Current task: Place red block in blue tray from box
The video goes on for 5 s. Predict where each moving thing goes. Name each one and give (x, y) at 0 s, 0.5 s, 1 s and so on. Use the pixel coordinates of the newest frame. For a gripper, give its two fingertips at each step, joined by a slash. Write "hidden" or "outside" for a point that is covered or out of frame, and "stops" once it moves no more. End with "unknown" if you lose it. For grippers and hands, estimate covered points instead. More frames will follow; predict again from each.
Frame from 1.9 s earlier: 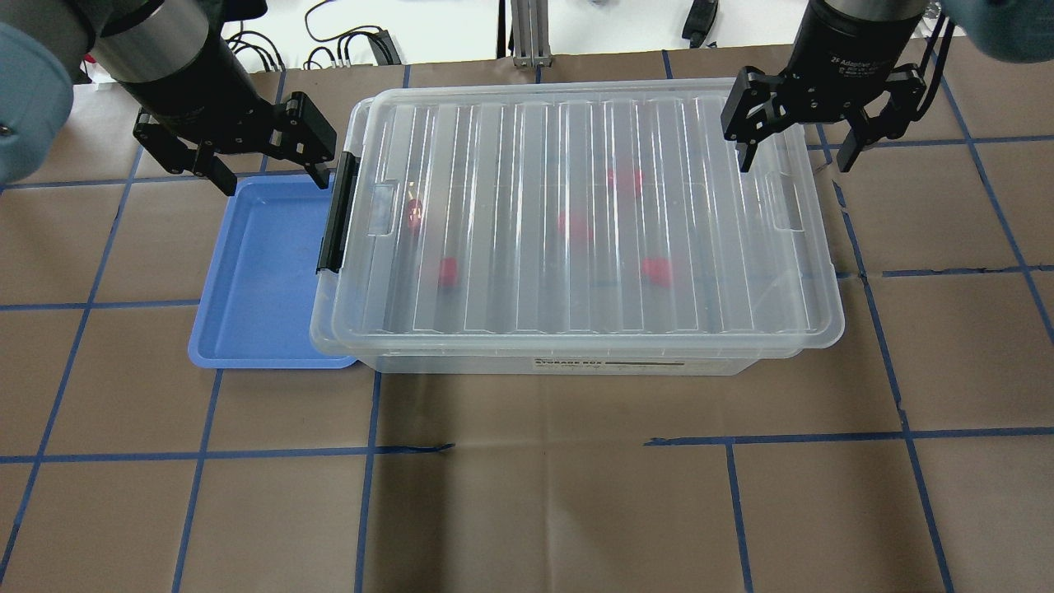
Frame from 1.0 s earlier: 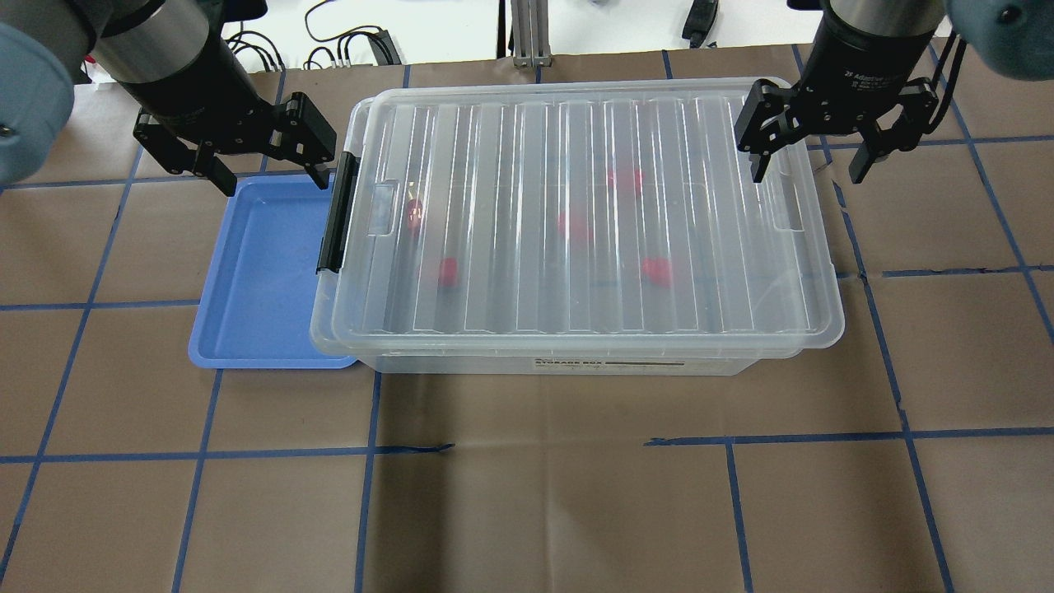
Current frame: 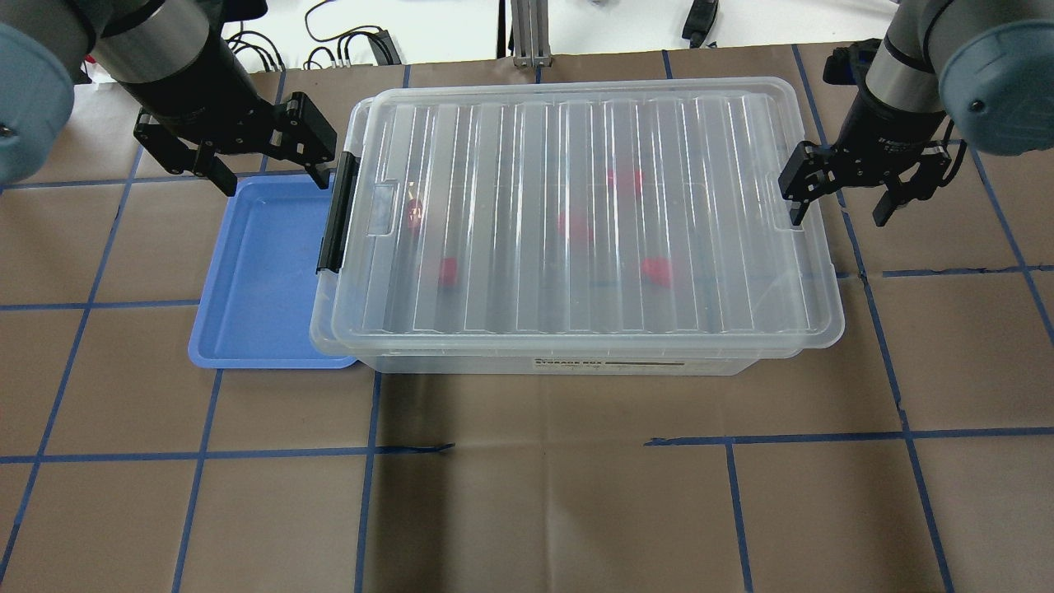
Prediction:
clear plastic box lid: (585, 211) (585, 211) (611, 210) (639, 209) (695, 211) (753, 212) (765, 211) stops
robot's left gripper: (239, 188)/(323, 182) (240, 189)/(324, 182) (240, 190)/(324, 184) (241, 185)/(323, 187) (259, 177)/(323, 209) (281, 175)/(307, 234) (296, 164)/(284, 230) (326, 166)/(314, 228) (399, 184)/(387, 240) (424, 209)/(415, 261) (432, 228)/(423, 276)
robot's right gripper: (798, 219)/(875, 221) (810, 244)/(884, 246) (811, 254)/(884, 255) (869, 251)/(944, 245) (939, 253)/(1018, 247) (1002, 260)/outside (1029, 233)/outside (1004, 177)/outside (852, 139)/(951, 149) (764, 152)/(859, 164) (755, 154)/(849, 166)

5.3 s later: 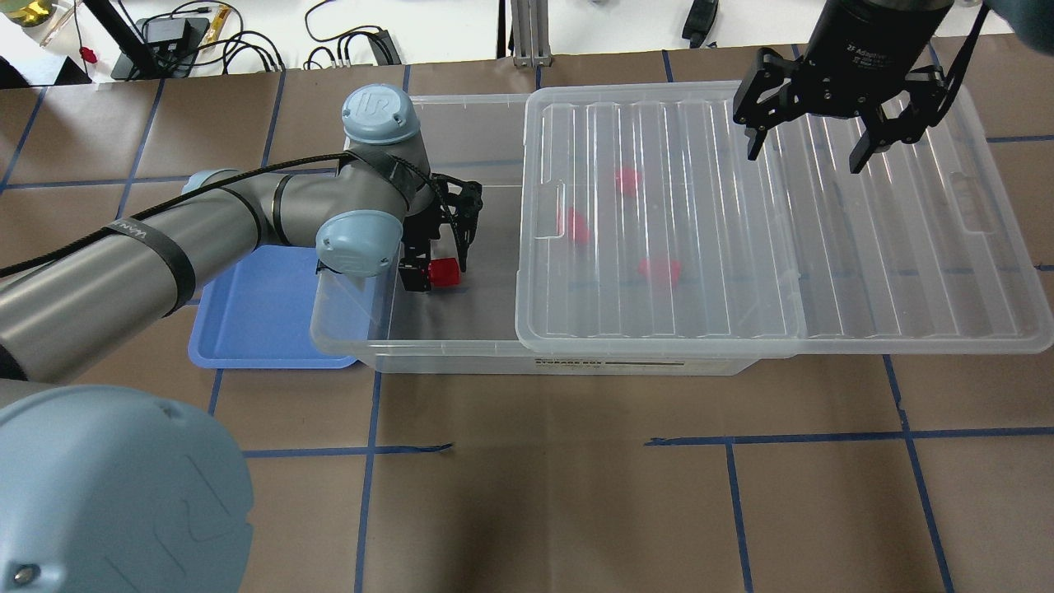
clear plastic box lid: (766, 211) (766, 211) (766, 211) (766, 211) (766, 211) (766, 211) (766, 211) (766, 211) (748, 212) (708, 213) (679, 214)
red block: (440, 272) (440, 270) (432, 245) (396, 199) (315, 182) (244, 212) (270, 250) (288, 265) stops
robot's left gripper: (432, 237)/(424, 285) (432, 250)/(427, 282) (423, 235)/(420, 253) (394, 184)/(390, 204) (295, 168)/(289, 190) (230, 203)/(222, 223) (265, 245)/(259, 263) (281, 255)/(276, 273) (281, 233)/(269, 273) (255, 195)/(238, 244) (254, 162)/(236, 218)
robot's right gripper: (755, 155)/(848, 167) (754, 155)/(848, 167) (754, 155)/(848, 167) (761, 156)/(854, 167) (864, 148)/(958, 153) (1027, 176)/outside outside (1042, 243)/outside (998, 232)/outside (963, 240)/(1037, 247) (926, 245)/(1001, 253)

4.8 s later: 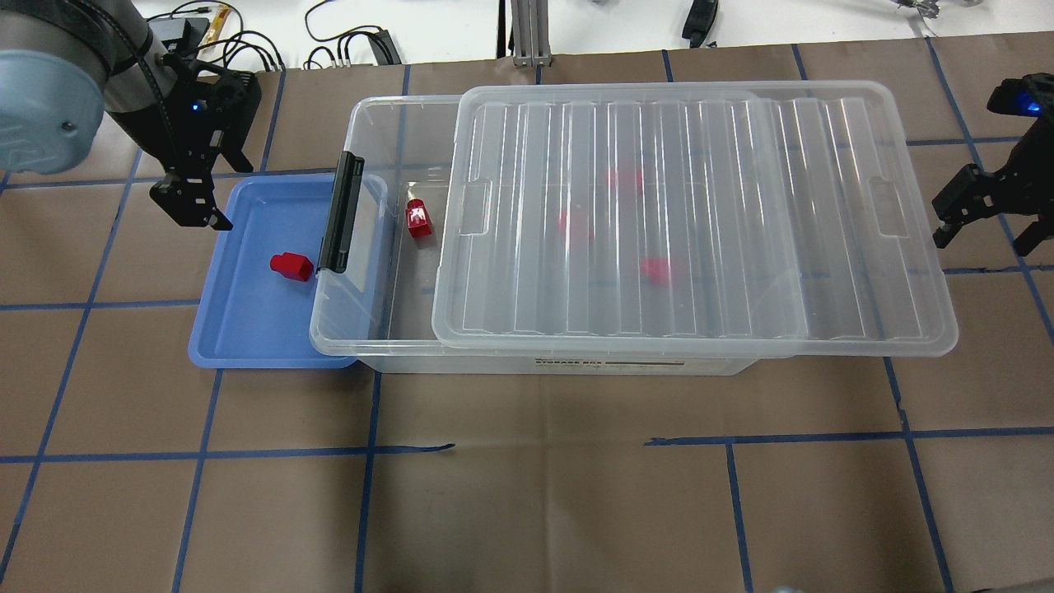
clear plastic box lid: (685, 214) (672, 214) (672, 214) (668, 214) (648, 214) (605, 213) (584, 212) stops
robot's left gripper: (247, 174)/(228, 227) (276, 158)/(271, 218) (278, 161)/(316, 216) (263, 173)/(333, 200) (254, 179)/(336, 184) stops
robot's right gripper: (941, 243)/(1016, 251) (909, 243)/(984, 251) (889, 239)/(964, 247) (858, 234)/(929, 245) (822, 236)/(888, 249) (774, 234)/(838, 247) (758, 227)/(823, 240) (805, 188)/(880, 194) (791, 154)/(880, 162) (754, 162)/(848, 172) (757, 171)/(853, 179)

